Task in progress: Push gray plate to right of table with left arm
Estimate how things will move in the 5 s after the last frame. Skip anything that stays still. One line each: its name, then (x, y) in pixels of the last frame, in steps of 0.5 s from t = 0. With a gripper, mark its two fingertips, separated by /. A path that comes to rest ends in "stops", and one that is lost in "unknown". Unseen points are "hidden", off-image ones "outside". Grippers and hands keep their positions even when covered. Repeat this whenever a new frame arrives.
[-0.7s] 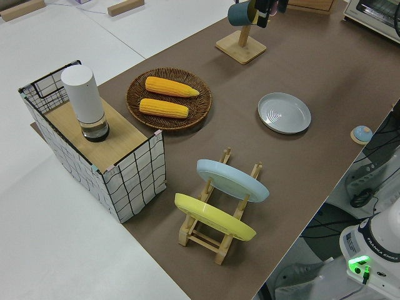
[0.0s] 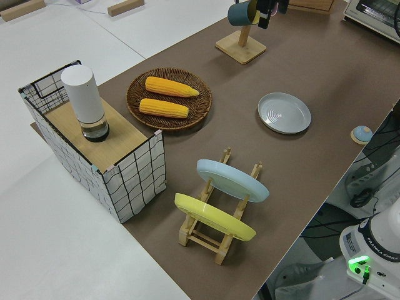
gray plate: (284, 113) (284, 113) (284, 113) (284, 113) (284, 113) (284, 113) (284, 111) (286, 108) (296, 97) (306, 86) (313, 78)
black robot gripper: (262, 28)/(283, 13) (267, 56)/(284, 40) (271, 84)/(286, 67) (272, 104)/(286, 87) (271, 119)/(284, 102) (270, 131)/(282, 116) (272, 128)/(279, 120) (276, 124)/(278, 121) (290, 113)/(292, 110) (304, 103)/(306, 100) (313, 95)/(316, 91)

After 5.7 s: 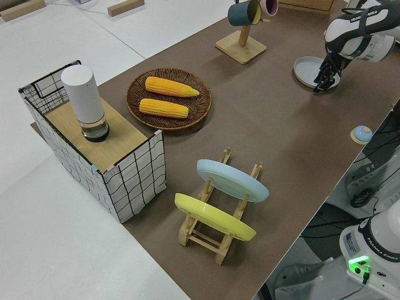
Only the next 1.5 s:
black robot gripper: (316, 92)/(323, 84) (302, 80)/(311, 70) (288, 67)/(299, 55) (274, 47)/(290, 35)

